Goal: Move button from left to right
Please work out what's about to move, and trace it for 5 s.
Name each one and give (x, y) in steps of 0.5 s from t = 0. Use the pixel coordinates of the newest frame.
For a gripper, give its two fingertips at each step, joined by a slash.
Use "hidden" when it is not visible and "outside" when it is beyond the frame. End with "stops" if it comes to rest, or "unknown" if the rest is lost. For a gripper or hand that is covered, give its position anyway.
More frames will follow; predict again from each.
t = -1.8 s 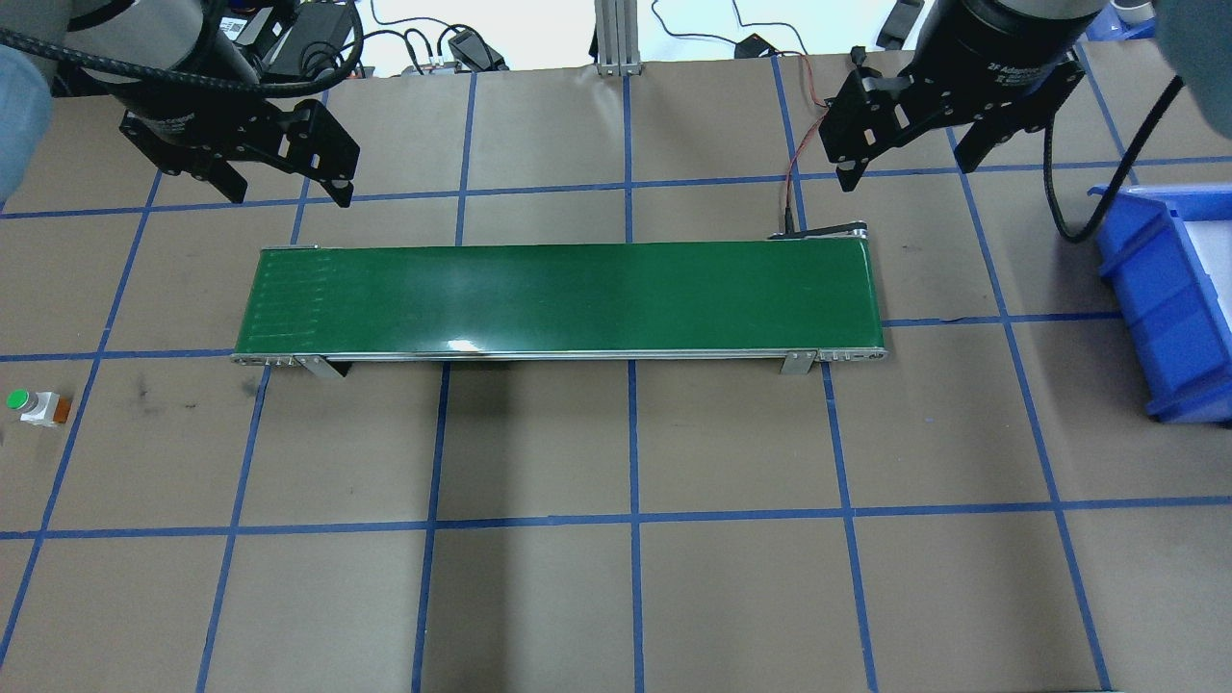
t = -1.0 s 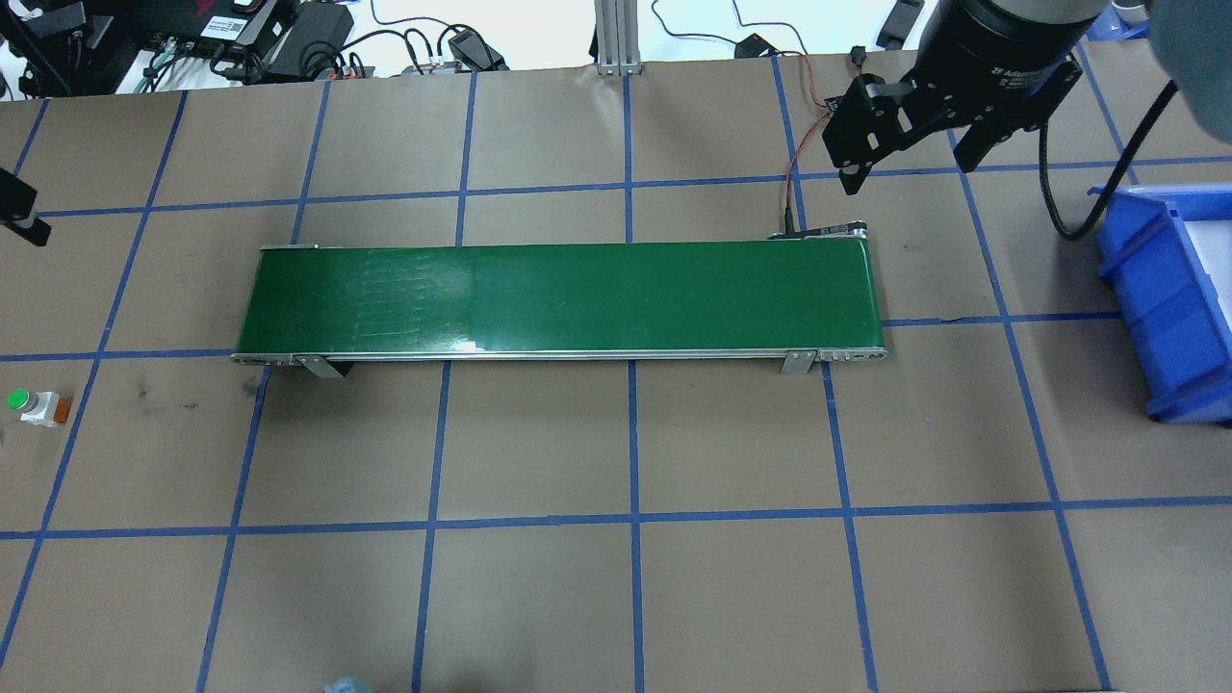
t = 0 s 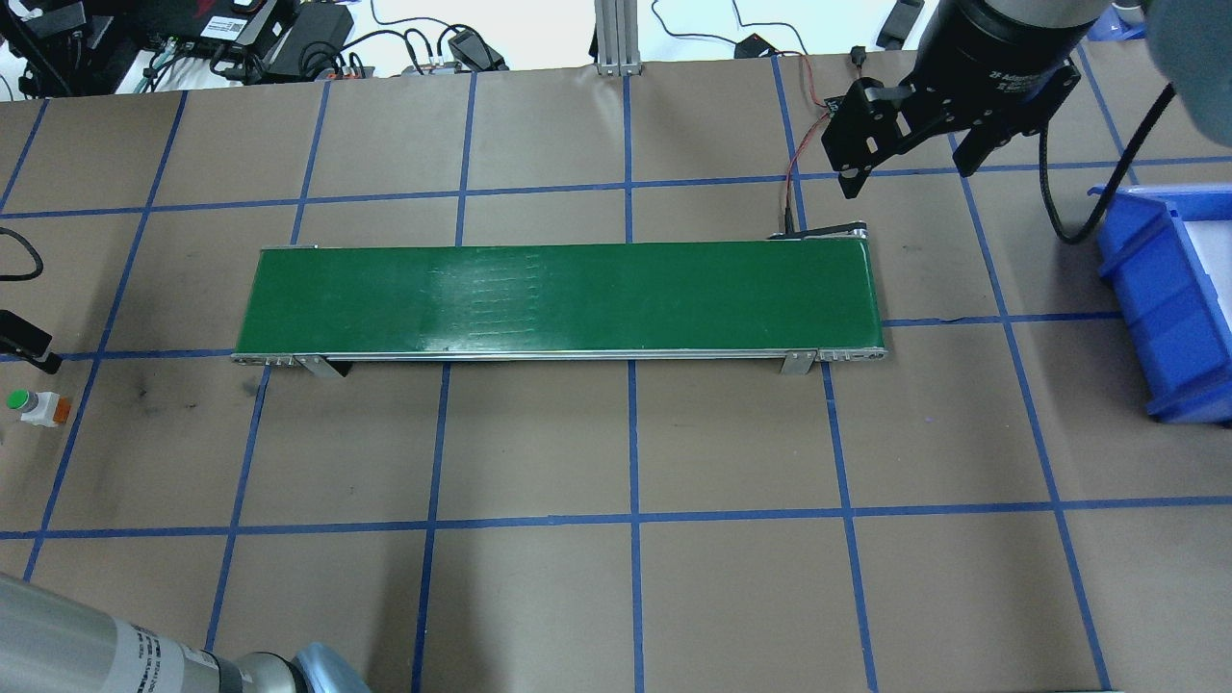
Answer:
green-capped push button: (38, 406) (38, 406) (38, 406) (37, 408) (24, 397) (22, 373) (138, 297) (226, 271) (257, 287) (286, 295) (336, 295)
left gripper: (0, 375)/(54, 370) (0, 406)/(71, 403) (5, 421)/(68, 418) (15, 425)/(64, 425) (5, 417)/(41, 417) (12, 398)/(35, 398) (126, 321)/(155, 322) (214, 293)/(243, 292) (244, 308)/(273, 305) (244, 305)/(295, 298) (214, 281)/(293, 272)

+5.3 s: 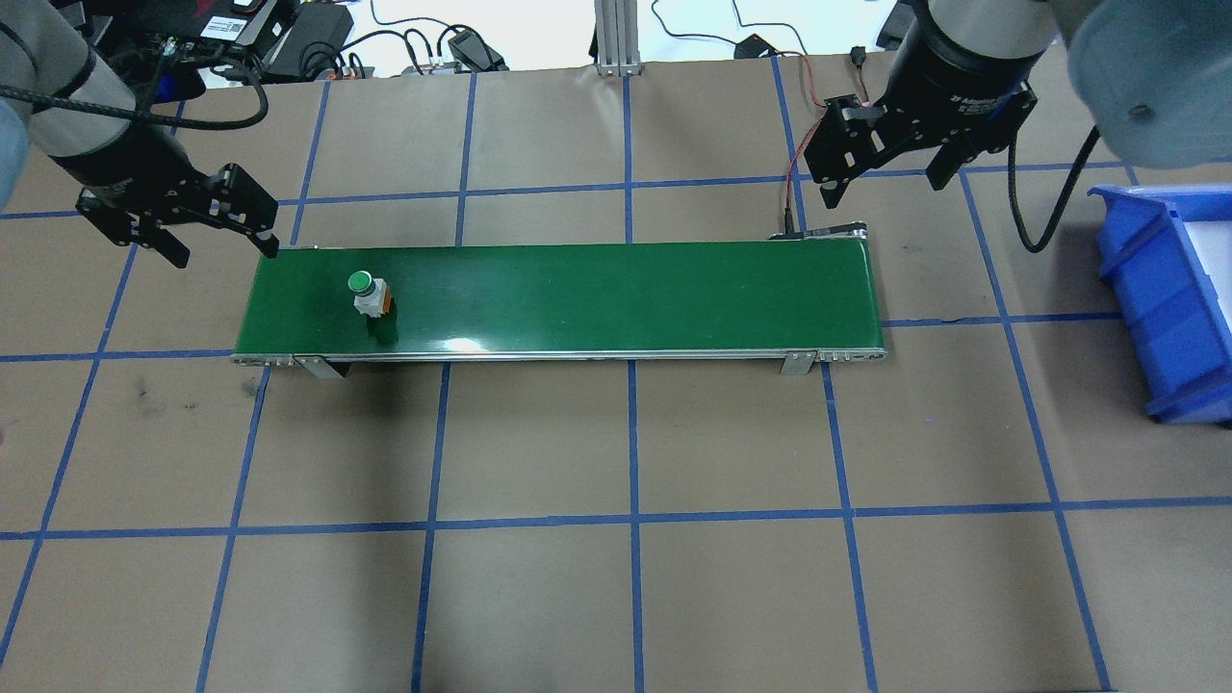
green-capped push button: (370, 295) (432, 293) (494, 291) (562, 291) (627, 290) (692, 289) (752, 287) (781, 283) (826, 229) (905, 193) hidden
left gripper: (181, 264)/(271, 254) (144, 239)/(240, 227) (137, 242)/(235, 231) (134, 239)/(233, 227) (127, 241)/(227, 231) stops
right gripper: (830, 204)/(936, 187) (791, 213)/(887, 208) (759, 201)/(847, 201) (730, 215)/(809, 225) (704, 233)/(781, 252) (696, 252)/(770, 277) (709, 273)/(771, 289) (759, 293)/(800, 284) (803, 241)/(847, 229) (941, 207)/(983, 192) (1217, 212)/(1230, 198)

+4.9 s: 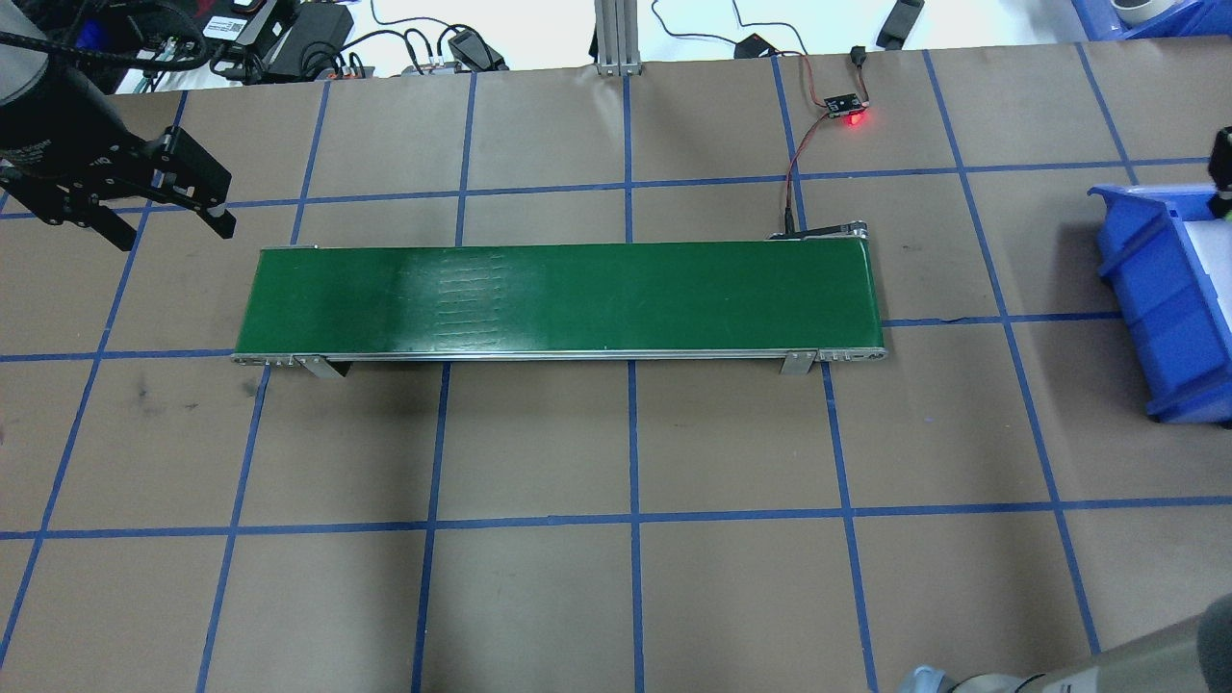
right gripper: (1217, 212)/(1230, 198) outside outside (1226, 281)/(1230, 271) (1221, 289)/(1230, 279) (1217, 298)/(1230, 288) (1217, 299)/(1230, 287) outside (1226, 221)/(1230, 204) (994, 158)/(1091, 154) (863, 164)/(976, 161)

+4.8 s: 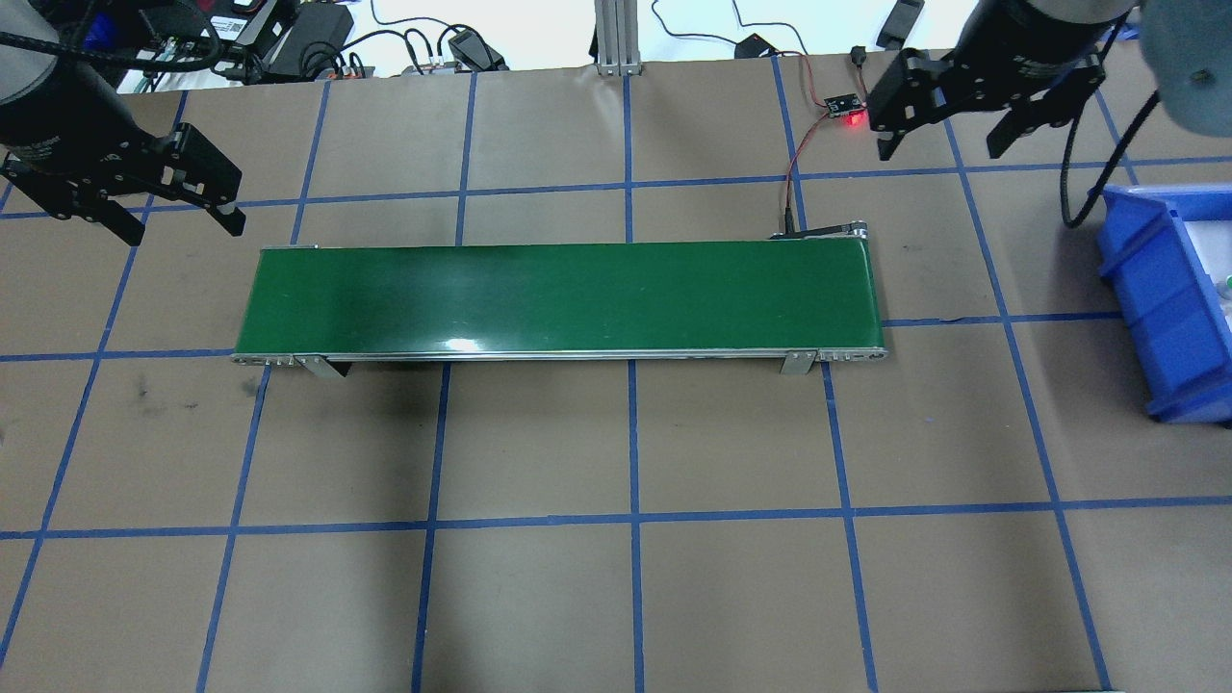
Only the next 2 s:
left gripper: (135, 243)/(237, 233) (157, 239)/(262, 233) (174, 236)/(279, 232) stops
right gripper: (884, 158)/(995, 156) (839, 171)/(951, 168) (806, 183)/(919, 179) stops

